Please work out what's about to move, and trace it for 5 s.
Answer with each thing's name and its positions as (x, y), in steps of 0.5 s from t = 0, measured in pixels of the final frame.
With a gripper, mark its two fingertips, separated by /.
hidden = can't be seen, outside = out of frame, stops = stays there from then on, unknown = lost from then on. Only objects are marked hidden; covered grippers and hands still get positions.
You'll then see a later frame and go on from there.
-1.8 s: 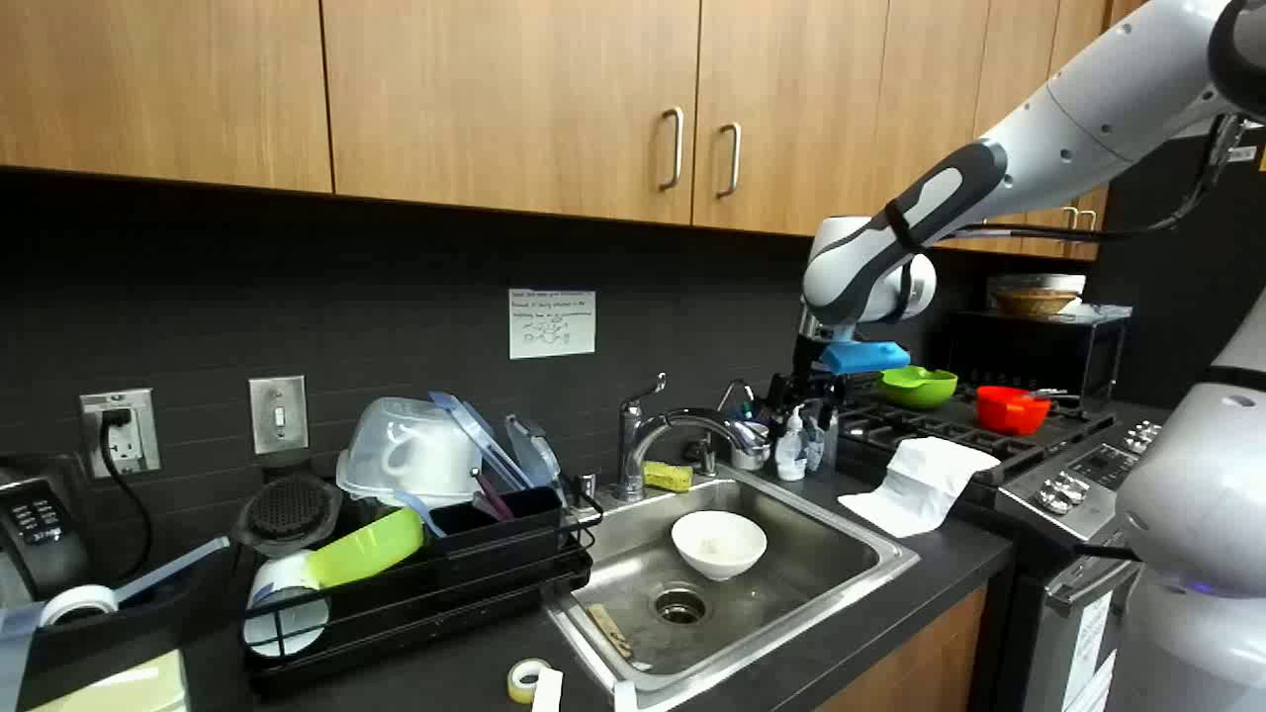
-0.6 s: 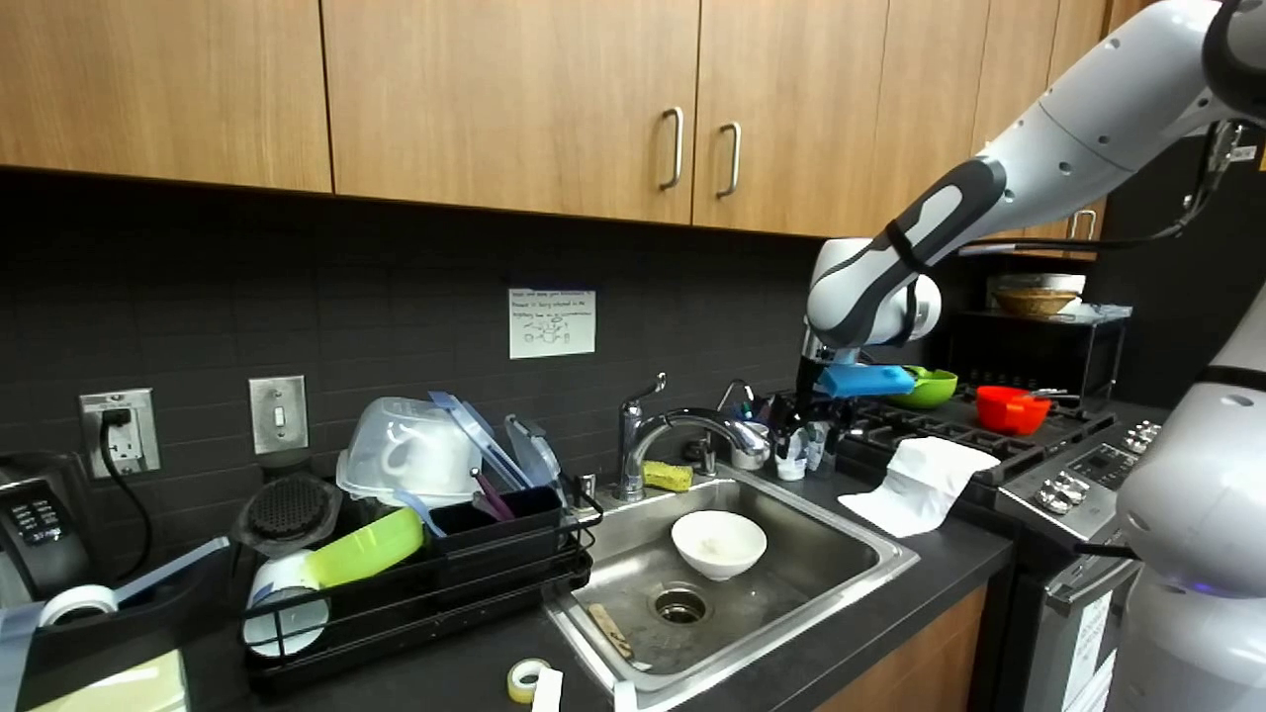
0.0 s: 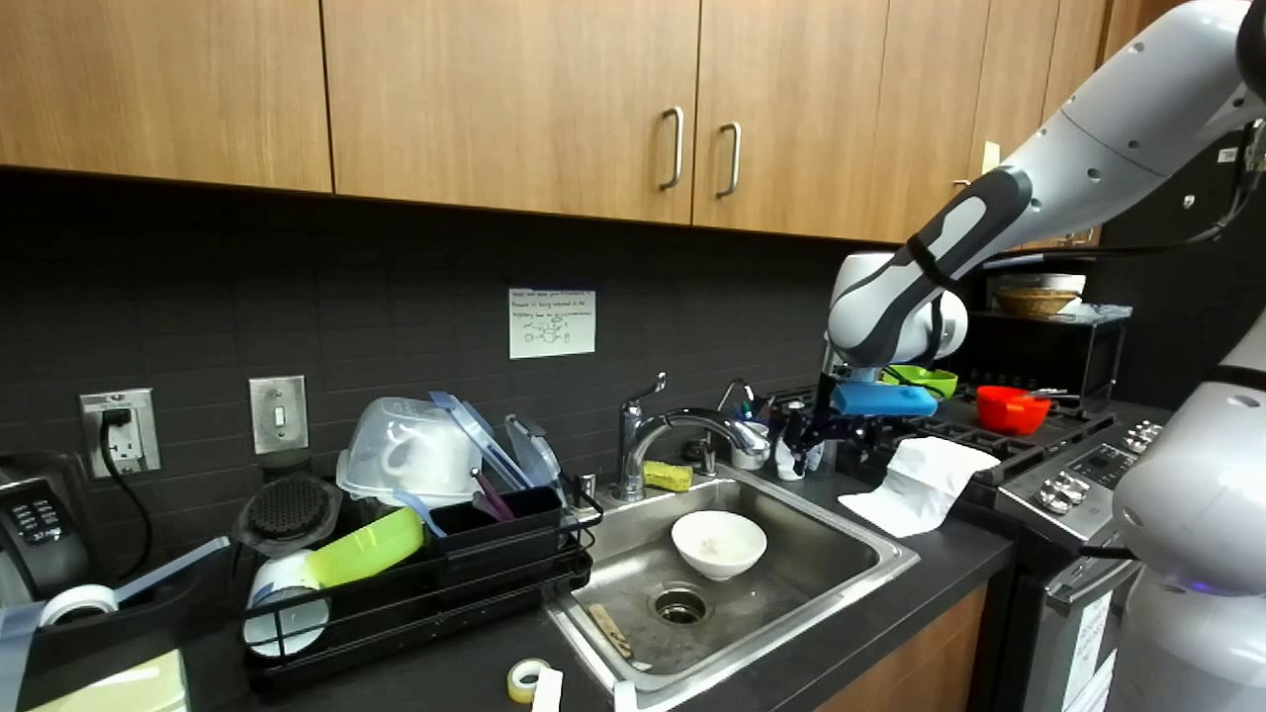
gripper: (849, 472)/(800, 473) (868, 485)/(816, 483) (831, 489)/(778, 484) (784, 522)/(729, 510) (795, 565)/(731, 563) (795, 565)/(731, 563) (789, 564)/(725, 562) (794, 578)/(727, 580) (795, 590)/(726, 590) (812, 601)/(741, 593) (815, 582)/(746, 567)

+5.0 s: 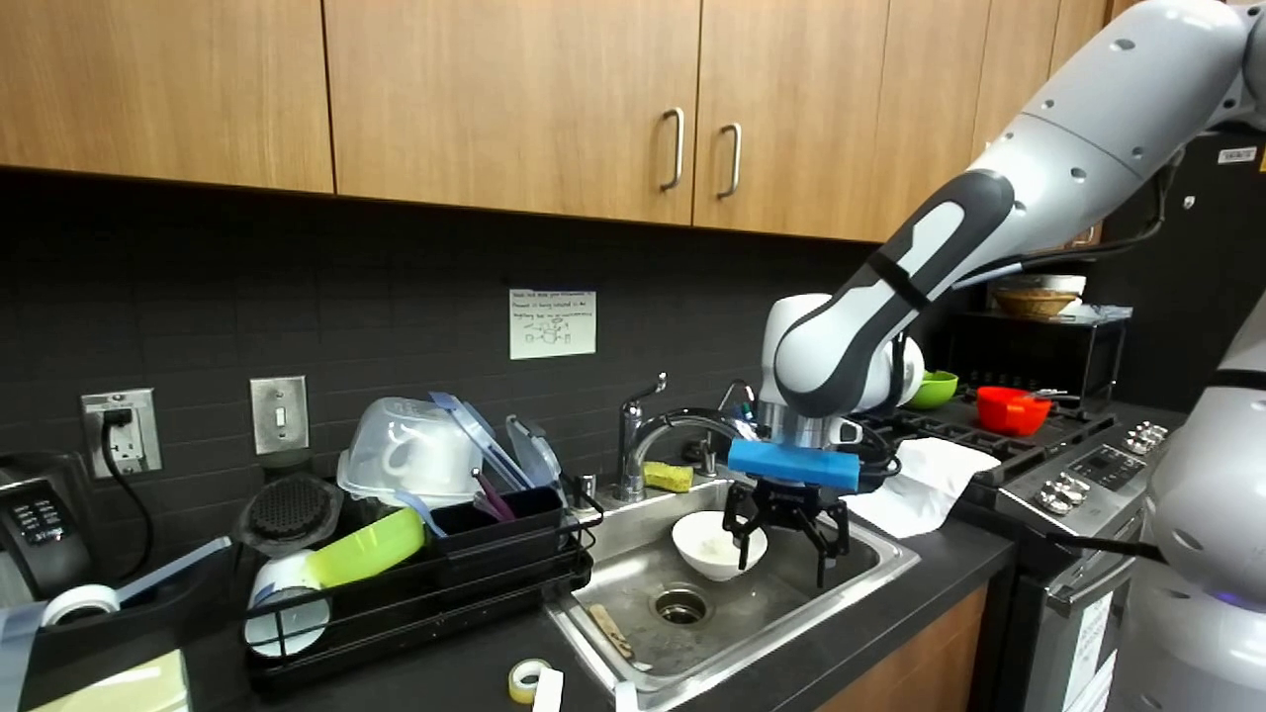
gripper: (815, 582)/(746, 567) (817, 569)/(752, 548) (801, 569)/(742, 541) (811, 591)/(746, 566) (813, 587)/(751, 562) (821, 568)/(766, 542) (834, 554)/(784, 528) (856, 546)/(808, 522) (882, 535)/(834, 512) (935, 508)/(880, 490) (958, 510)/(894, 503)

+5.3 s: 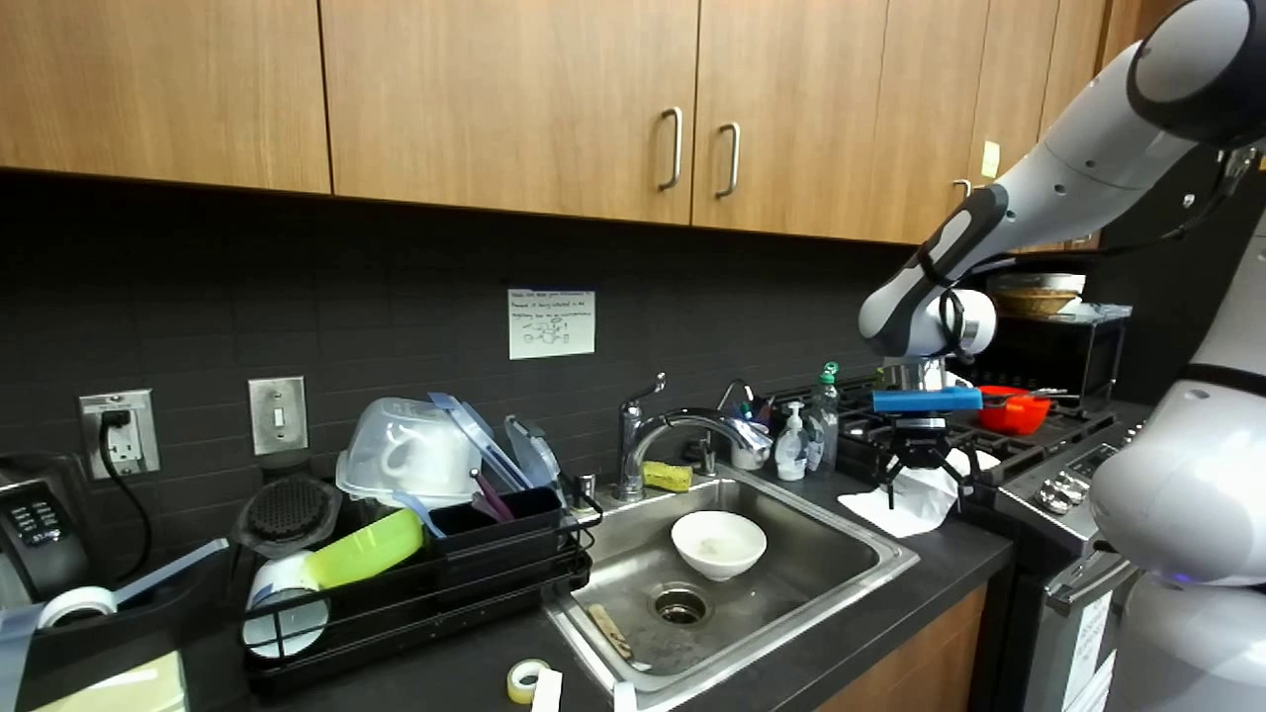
gripper: (960, 512)/(896, 509) (959, 499)/(898, 499) (951, 498)/(894, 500) (948, 492)/(895, 498) (939, 495)/(888, 501) (936, 497)/(887, 504) (933, 503)/(885, 508) (929, 509)/(883, 515) stops

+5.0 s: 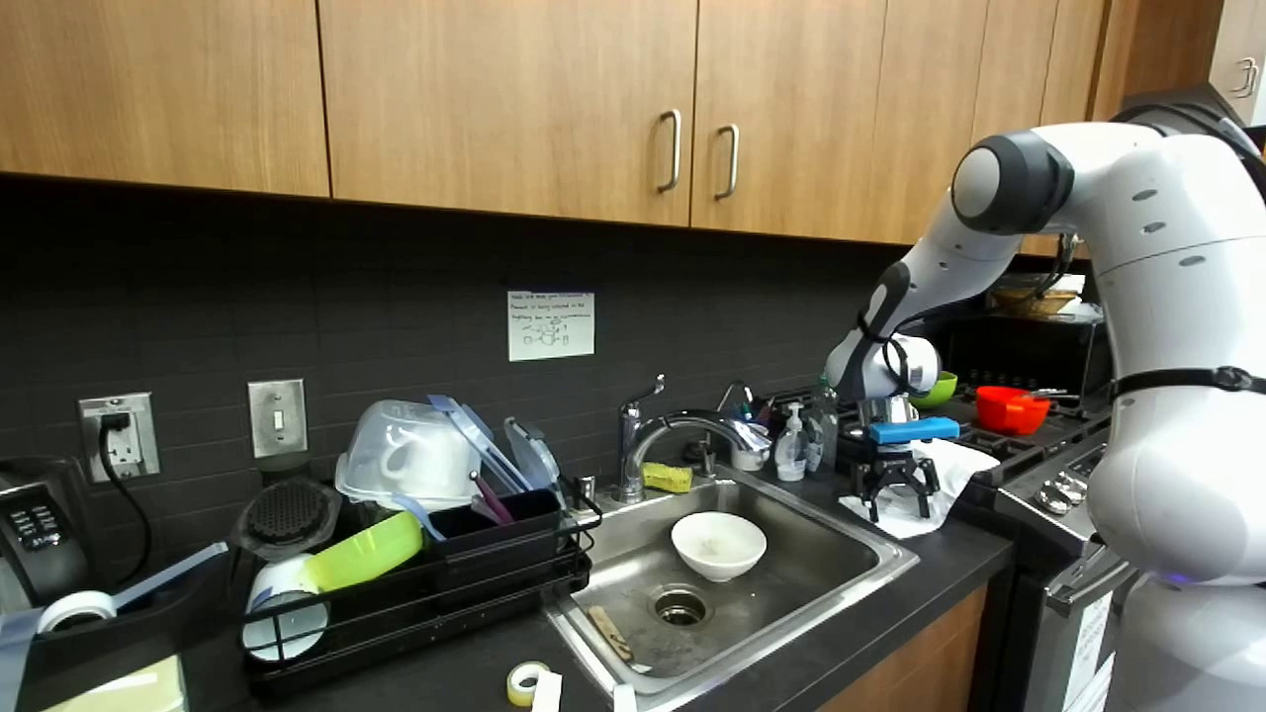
gripper: (925, 516)/(878, 520) (924, 515)/(878, 520) (924, 515)/(878, 520) (924, 515)/(877, 520) (924, 515)/(877, 520) (924, 515)/(877, 520) (924, 515)/(877, 520) (916, 516)/(882, 519) (900, 518)/(895, 518) stops

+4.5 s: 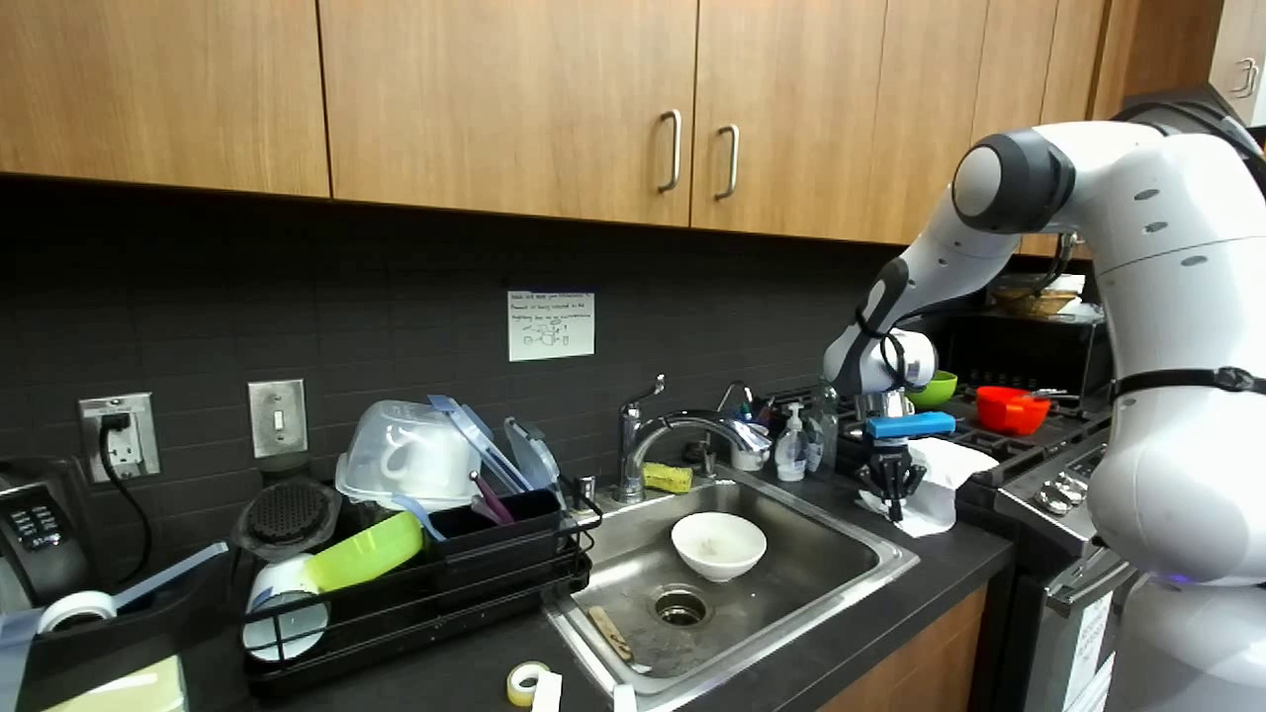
white paper towel: (926, 487) (924, 483) (923, 479) (920, 476) (914, 470) (899, 483) (880, 506) stops
gripper: (898, 518)/(898, 518) (897, 518)/(897, 518) (887, 504)/(887, 504) (881, 488)/(880, 488) (869, 476)/(869, 477) (850, 462)/(850, 462) (836, 444)/(835, 444) (824, 431)/(823, 431) (815, 421)/(814, 421) (840, 429)/(835, 430) (843, 429)/(829, 431)

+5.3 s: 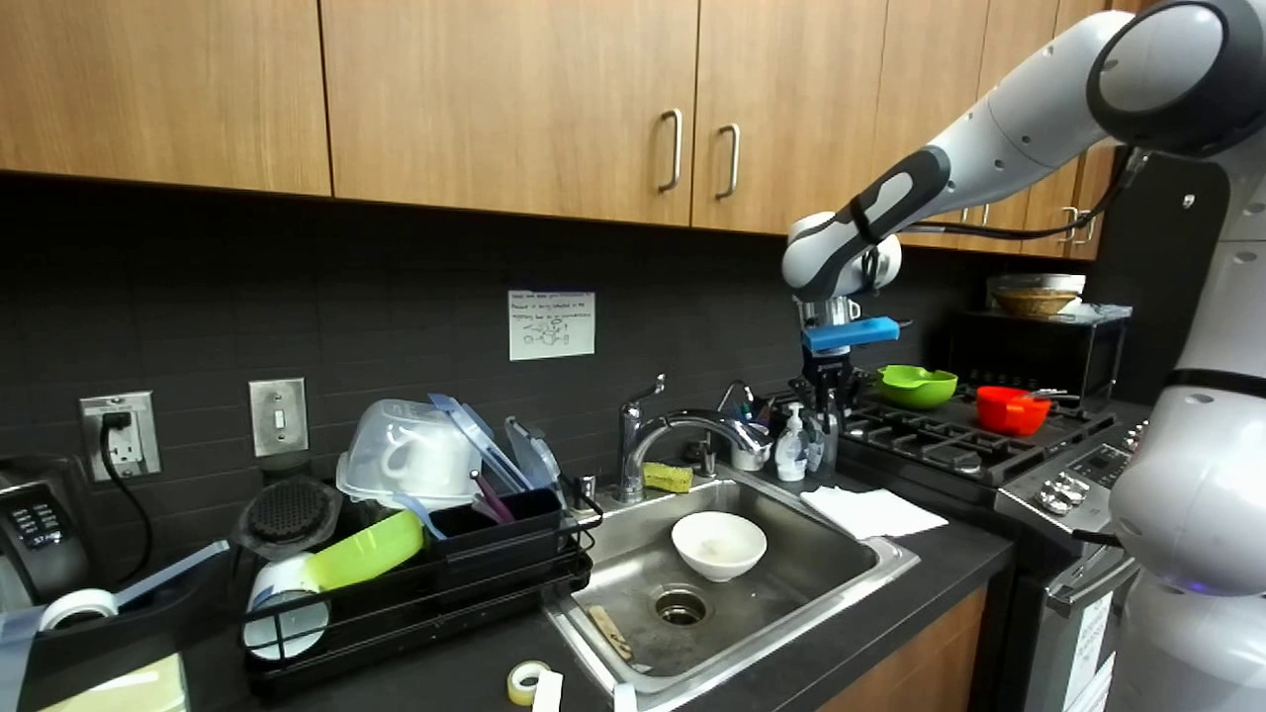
gripper: (843, 429)/(829, 431) (844, 429)/(828, 431) (857, 434)/(818, 441) (870, 449)/(822, 457) (878, 462)/(831, 468) (879, 473)/(832, 477) (884, 476)/(837, 479) (885, 492)/(837, 492) (889, 497)/(840, 497) stops

